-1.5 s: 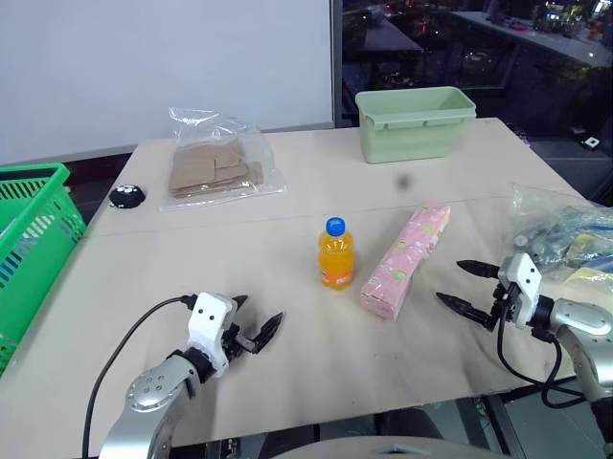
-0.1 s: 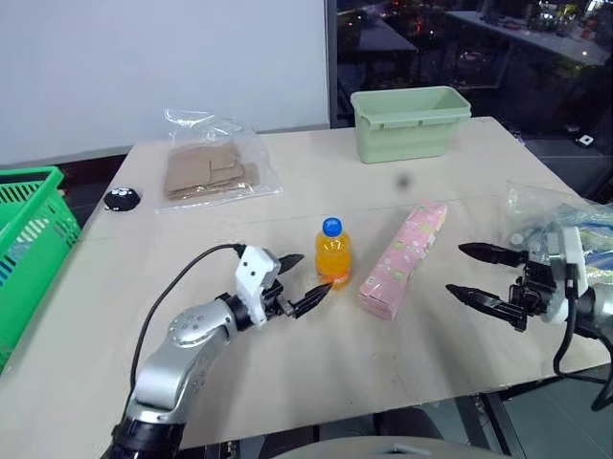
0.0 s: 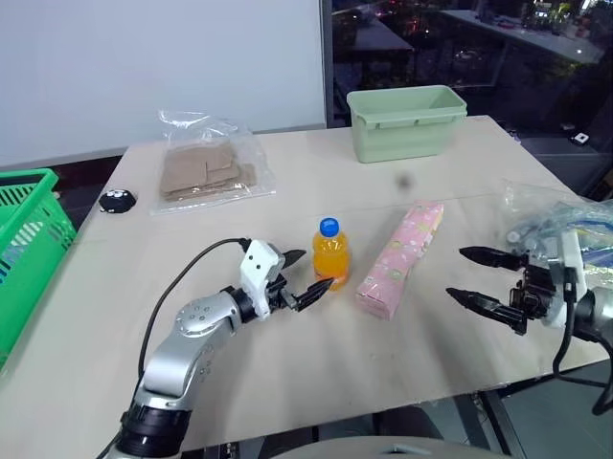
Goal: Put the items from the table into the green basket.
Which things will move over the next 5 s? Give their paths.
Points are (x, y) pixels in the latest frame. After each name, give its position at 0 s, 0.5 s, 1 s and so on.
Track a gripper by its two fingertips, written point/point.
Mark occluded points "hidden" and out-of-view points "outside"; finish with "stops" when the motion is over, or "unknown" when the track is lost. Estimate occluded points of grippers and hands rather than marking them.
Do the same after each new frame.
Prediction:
orange drink bottle with blue cap: (330, 255) (295, 235) (259, 214) (206, 184) hidden hidden hidden hidden hidden hidden hidden
long pink patterned package: (400, 260) (397, 259) (393, 259) (400, 261) (418, 264) (419, 265) (420, 266) (400, 261) (381, 258) (367, 259) (357, 258)
left gripper: (306, 251)/(334, 278) (274, 229)/(306, 248) (241, 207)/(278, 218) (190, 178)/(229, 184) outside outside (115, 131)/(162, 136) (340, 212)/(368, 233) (374, 236)/(401, 259) (367, 240)/(392, 259) (347, 231)/(373, 242)
right gripper: (459, 251)/(445, 289) (454, 242)/(440, 282) (448, 234)/(435, 274) (423, 211)/(414, 258) (385, 187)/(384, 245) (400, 193)/(396, 244) (415, 199)/(407, 244) (477, 241)/(461, 276) (508, 277)/(483, 307) (512, 283)/(486, 316) (507, 266)/(480, 299)

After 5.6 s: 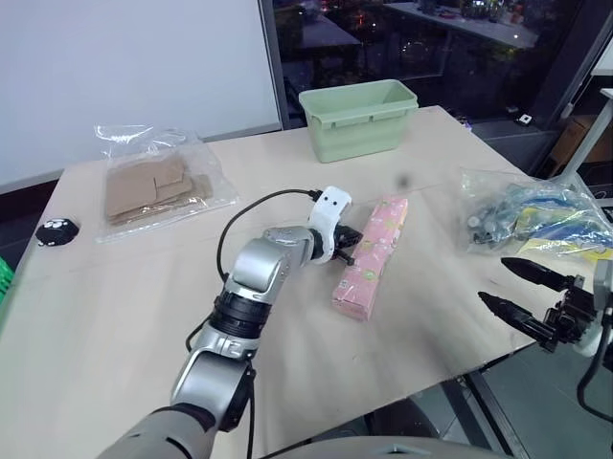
long pink patterned package: (371, 258) (375, 258) (379, 258) (381, 260) (377, 252) (369, 239) (242, 144) (42, 124) (21, 154) (12, 183) (3, 212)
left gripper: (340, 228)/(363, 236) (354, 239)/(378, 252) (366, 247)/(393, 264) (371, 251)/(399, 269) (362, 244)/(388, 258) (348, 232)/(369, 241) (215, 152)/(239, 158) (13, 137)/(43, 138) (48, 155)/(80, 162) (109, 168)/(146, 181) (170, 181)/(212, 200)
right gripper: (500, 259)/(478, 293) (498, 260)/(474, 292) (495, 261)/(470, 292) (490, 262)/(466, 294) (489, 259)/(465, 291) (488, 253)/(464, 286) (435, 212)/(418, 253) (357, 175)/(348, 220) (371, 184)/(359, 225) (393, 198)/(378, 233) (416, 211)/(397, 241)

